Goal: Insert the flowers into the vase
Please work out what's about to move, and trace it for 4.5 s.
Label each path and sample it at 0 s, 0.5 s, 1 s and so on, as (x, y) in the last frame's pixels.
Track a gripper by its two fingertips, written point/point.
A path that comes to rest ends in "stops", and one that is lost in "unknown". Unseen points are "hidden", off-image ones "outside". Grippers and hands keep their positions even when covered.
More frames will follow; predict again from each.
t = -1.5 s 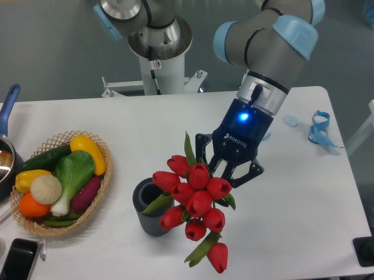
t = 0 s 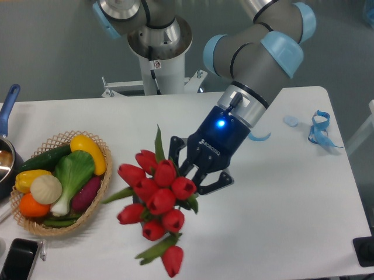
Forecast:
red tulip bouquet: (159, 197) (128, 171) (117, 159) (120, 166) (132, 180) (135, 184) (145, 192) (150, 190) stops
gripper: (173, 204)/(169, 200) (135, 185)/(132, 181) (124, 177)/(120, 172) (126, 183)/(122, 178) (140, 196)/(135, 189) (143, 198)/(137, 191) (157, 205)/(143, 187) (177, 206)/(153, 178) (212, 200)/(186, 176) (278, 157)/(246, 143)

